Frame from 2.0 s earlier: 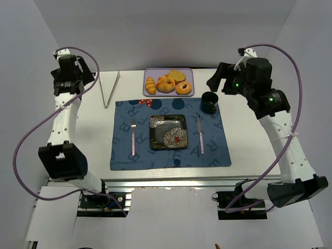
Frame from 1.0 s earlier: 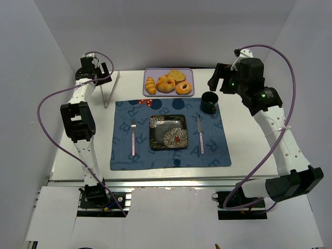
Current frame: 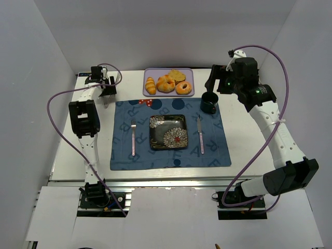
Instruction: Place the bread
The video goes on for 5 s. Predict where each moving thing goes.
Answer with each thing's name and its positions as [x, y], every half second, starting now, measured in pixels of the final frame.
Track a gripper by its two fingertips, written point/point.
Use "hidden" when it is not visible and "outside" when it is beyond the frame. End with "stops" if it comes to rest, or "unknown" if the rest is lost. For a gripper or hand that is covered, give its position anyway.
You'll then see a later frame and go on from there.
metal tongs: [108, 89] [108, 89] [125, 68] [152, 71] [156, 76] [156, 83] [155, 86] [155, 82] [153, 81] [153, 86] [155, 106]
large round bread roll: [165, 84] [165, 84] [165, 84] [165, 84] [165, 84] [165, 83] [166, 82] [166, 78] [165, 76] [167, 81] [169, 103]
robot's left gripper: [102, 96]/[114, 94] [105, 93]/[111, 93] [104, 77]/[110, 75] [148, 74]/[155, 73] [152, 81]/[159, 79] [150, 89]/[158, 87] [152, 93]/[156, 92] [154, 85]/[156, 85] [150, 89]/[153, 88] [151, 89]/[153, 89] [154, 113]/[157, 113]
robot's right gripper: [206, 84]/[223, 85] [203, 85]/[220, 85] [205, 86]/[222, 86] [210, 88]/[227, 88] [210, 91]/[227, 90] stops

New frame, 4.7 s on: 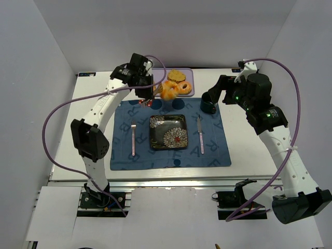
metal tongs: [155, 93] [155, 112] [156, 126] [156, 126] [154, 96] [151, 82] [146, 79] [145, 84] [146, 90] [141, 92] [145, 119]
large round bread roll: [169, 90] [170, 109] [171, 123] stops
striped croissant: [150, 86] [150, 86] [150, 86] [150, 86] hidden [150, 86] [150, 86] [151, 86] [151, 85] [149, 85] [154, 111]
robot's left gripper: [152, 98]/[154, 98] [155, 119]/[157, 119] [153, 131]/[155, 131] [151, 130]/[157, 130] [149, 99]/[155, 98] [133, 84]/[140, 82] [138, 82]/[147, 80] [139, 88]/[148, 86] [143, 95]/[147, 94] [139, 95]/[144, 94] [145, 131]/[150, 130]
robot's right gripper: [209, 90]/[226, 90] [209, 91]/[226, 91] [209, 93]/[225, 92] [208, 94]/[225, 94] [208, 94]/[225, 94] [206, 94]/[223, 94] [205, 94]/[221, 94] [205, 94]/[221, 94] [205, 94]/[221, 94] [206, 94]/[222, 94] [207, 97]/[223, 97]

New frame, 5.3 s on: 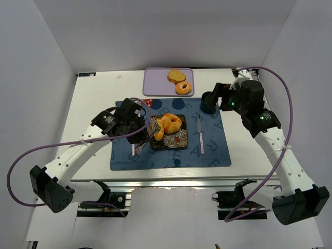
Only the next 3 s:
metal tongs: [148, 139] [149, 136] [142, 122] [120, 91] [99, 88] [95, 95] [95, 94]
robot's left gripper: [145, 141]/[150, 140] [141, 143]/[154, 140] [136, 131]/[146, 128] [114, 97]/[120, 94] [96, 92]/[100, 90] [89, 100]/[101, 93] [84, 97]/[98, 87]
robot's right gripper: [206, 98]/[222, 98] [206, 99]/[222, 99] [206, 100]/[222, 100] [204, 100]/[219, 100] [203, 96]/[219, 96] [202, 96]/[218, 96] [201, 92]/[217, 93]

